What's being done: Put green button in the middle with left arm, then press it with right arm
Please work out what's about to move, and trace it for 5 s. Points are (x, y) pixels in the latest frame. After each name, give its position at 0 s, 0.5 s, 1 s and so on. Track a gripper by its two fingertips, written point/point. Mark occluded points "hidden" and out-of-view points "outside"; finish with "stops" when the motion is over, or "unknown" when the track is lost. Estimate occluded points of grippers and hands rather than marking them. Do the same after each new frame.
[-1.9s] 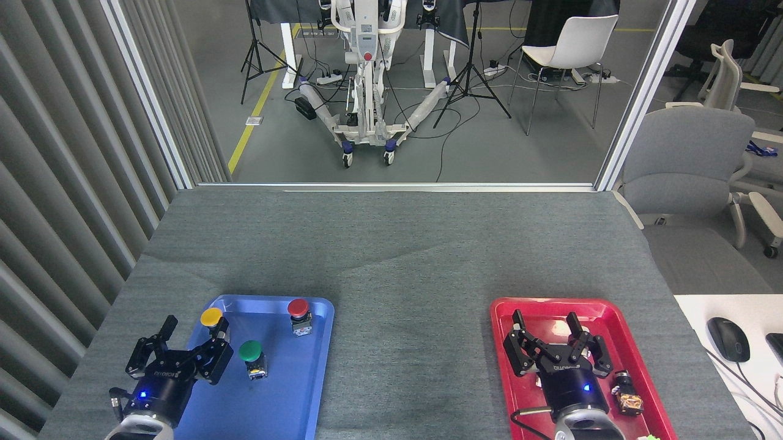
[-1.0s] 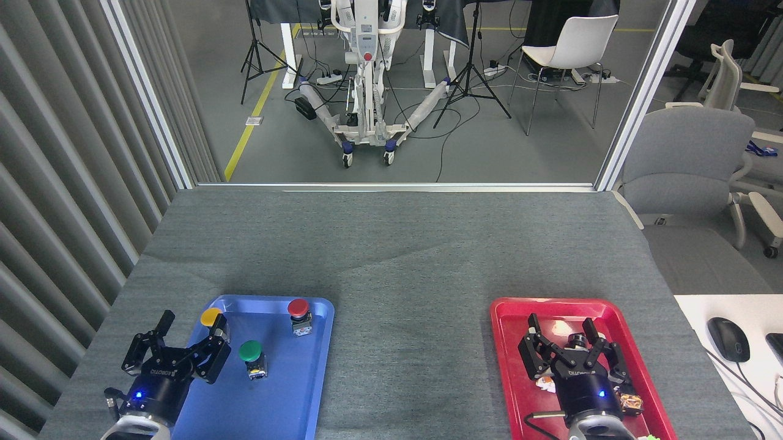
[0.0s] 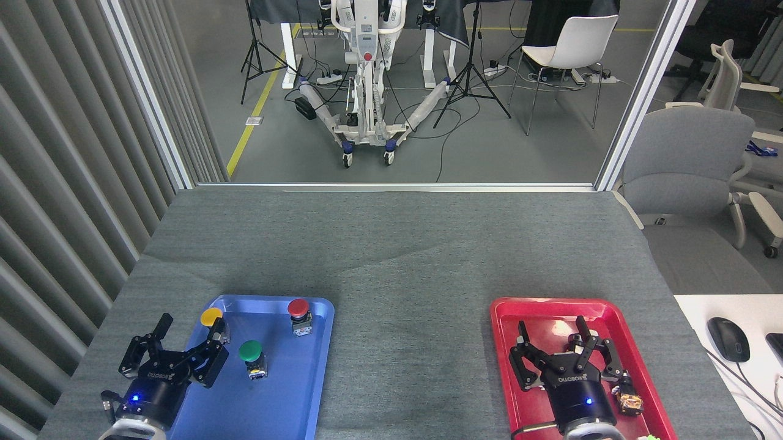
green push button: (253, 358) (253, 358) (253, 358) (253, 358) (253, 358) (253, 358) (253, 358) (253, 358) (260, 342) (320, 327) (395, 337)
robot's left gripper: (170, 310)/(217, 314) (171, 306)/(218, 310) (176, 310)/(223, 315) (219, 345)/(266, 355) (241, 372)/(289, 380) (240, 358)/(285, 364) (242, 357)/(283, 361) (237, 352)/(272, 353) (250, 343)/(253, 343) (333, 317)/(333, 317) (407, 324)/(409, 325)

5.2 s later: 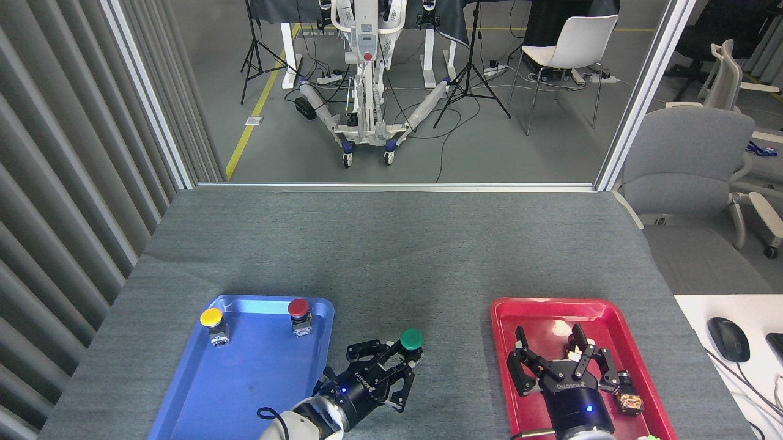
green push button: (411, 346) (428, 354) (437, 362) stops
robot's left gripper: (412, 338)/(414, 339) (427, 343)/(434, 350) (423, 342)/(459, 376) (395, 340)/(432, 374) (269, 344)/(313, 366) (134, 312)/(186, 315) (136, 323)/(186, 327) (141, 321)/(190, 324) (141, 327)/(188, 329) stops
robot's right gripper: (574, 327)/(522, 330) (569, 329)/(518, 331) (560, 328)/(511, 330) (536, 322)/(514, 324) (482, 329)/(481, 329) (439, 339)/(437, 340) (440, 352)/(436, 353) (461, 331)/(432, 334) (508, 326)/(459, 328) (529, 335)/(479, 336) (521, 331)/(494, 332)

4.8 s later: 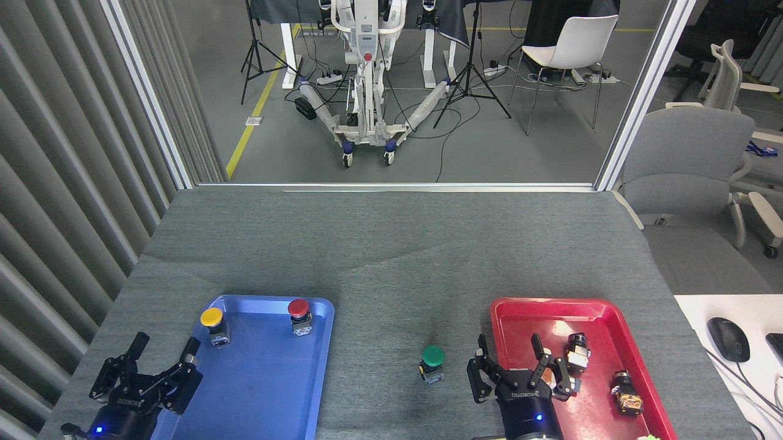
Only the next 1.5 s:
robot's right gripper: (525, 332)/(490, 333) (526, 333)/(492, 334) (540, 338)/(490, 340) (556, 342)/(504, 342)

